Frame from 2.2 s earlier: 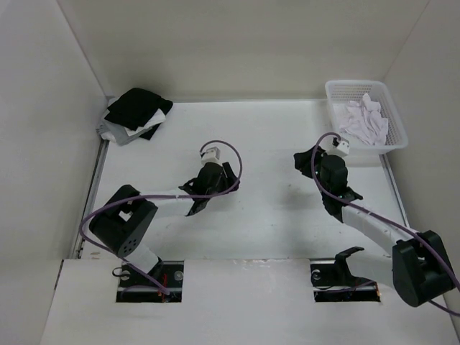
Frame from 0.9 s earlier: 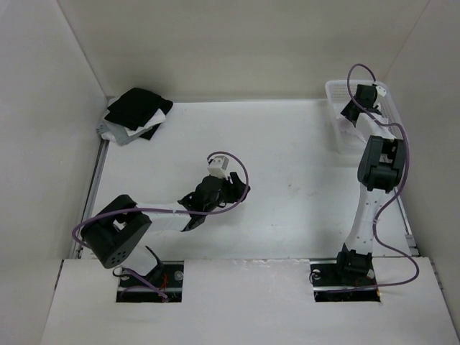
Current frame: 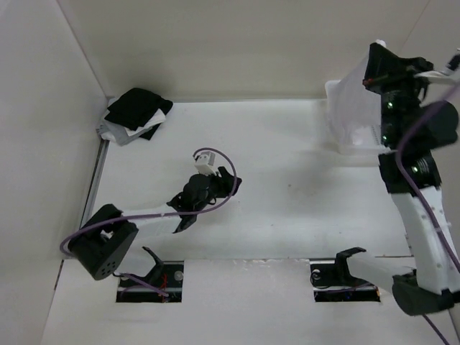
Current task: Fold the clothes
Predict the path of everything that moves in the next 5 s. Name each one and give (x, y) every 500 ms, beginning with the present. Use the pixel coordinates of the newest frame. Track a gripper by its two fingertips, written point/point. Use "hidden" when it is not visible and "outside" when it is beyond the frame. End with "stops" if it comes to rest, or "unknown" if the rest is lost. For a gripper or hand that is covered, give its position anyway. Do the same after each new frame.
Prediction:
white tank top: (357, 104) (295, 166) (246, 185) (241, 175) (241, 175) (240, 175) (240, 175) (239, 175) (239, 174) (237, 155) (231, 160)
robot's left gripper: (229, 179)/(240, 179) (196, 161)/(207, 158) (184, 177)/(195, 172) (205, 203)/(210, 202) (211, 215)/(219, 216) (212, 215)/(216, 216) (197, 201)/(199, 201) (190, 207)/(193, 206) (191, 205)/(194, 204) (167, 139)/(169, 138) (105, 88)/(106, 87)
robot's right gripper: (375, 42)/(375, 42) (341, 45)/(341, 45) (242, 75)/(244, 76) (264, 129)/(264, 129) (269, 189)/(269, 189) (272, 191)/(277, 192) (280, 214)/(285, 216) (282, 225)/(285, 226) (281, 227)/(281, 227) (314, 141)/(314, 141) (366, 80)/(366, 80)

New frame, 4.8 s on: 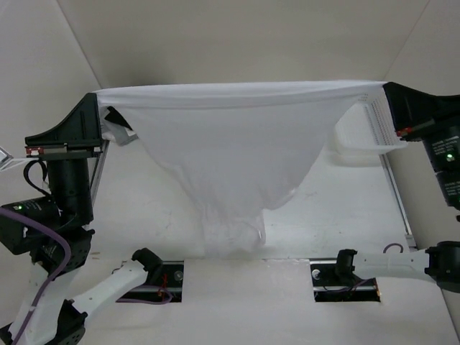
white tank top: (236, 144) (228, 162) (231, 92) (228, 135) (225, 173) (225, 156) (224, 132) stops
robot's left gripper: (93, 91)/(94, 90) (151, 82)/(153, 80) (145, 51)/(147, 49) (169, 139)/(171, 138) (167, 195)/(169, 194) (169, 145)/(171, 144) (171, 110)/(179, 102) (175, 163)/(180, 156) (179, 162)/(182, 158) stops
robot's right gripper: (387, 78)/(387, 78) (302, 70)/(302, 70) (310, 28)/(310, 28) (287, 146)/(287, 146) (277, 228)/(277, 228) (272, 142)/(272, 142) (270, 109)/(273, 111) (269, 150)/(270, 151) (266, 152)/(270, 154) (265, 160)/(270, 163) (264, 162)/(267, 164)

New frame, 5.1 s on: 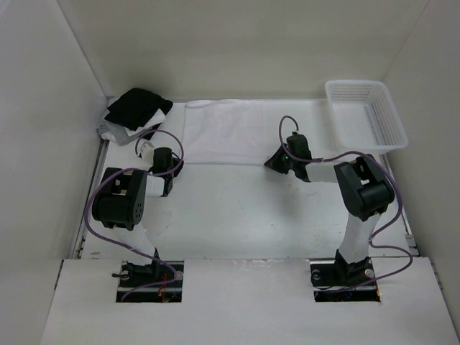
white tank top: (224, 132) (224, 134) (222, 179) (231, 201) (235, 187) (234, 185) (234, 191) stops
robot's left gripper: (179, 162)/(180, 160) (178, 163)/(179, 161) (158, 144)/(159, 144) (175, 155)/(177, 154) (189, 141)/(190, 140) (182, 160)/(183, 158) (180, 182)/(181, 181) (181, 195)/(184, 193) (214, 192)/(217, 191) (227, 203)/(230, 202) (213, 206)/(217, 204)
robot's right gripper: (266, 164)/(266, 164) (269, 164)/(269, 164) (286, 163)/(286, 163) (291, 158)/(291, 158) (277, 139)/(277, 139) (284, 166)/(284, 166) (285, 193)/(285, 193) (282, 208)/(284, 209) (267, 197)/(267, 197) (256, 205)/(256, 205) (267, 206)/(267, 206)

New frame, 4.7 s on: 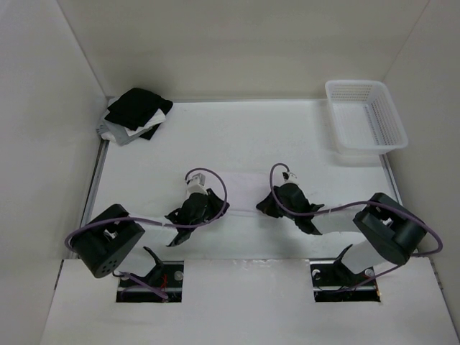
white tank top: (235, 193) (235, 193) (235, 193) (245, 194) (247, 195) (242, 195) stops
robot's left gripper: (225, 204)/(228, 203) (213, 205)/(217, 203) (205, 195)/(210, 193) (206, 194)/(211, 191) (212, 191)/(217, 189) (200, 179)/(205, 177) (202, 182)/(207, 180) (226, 202)/(231, 201) (216, 207)/(221, 206) (188, 183)/(198, 179) (175, 190)/(185, 185)
robot's right gripper: (257, 205)/(257, 205) (268, 204)/(268, 204) (278, 200)/(285, 204) (284, 195)/(284, 195) (285, 175)/(285, 175) (232, 186)/(232, 186) (230, 192)/(233, 192) (245, 180)/(245, 180) (247, 171)/(247, 172) (271, 150)/(274, 152) (298, 161)/(308, 167)

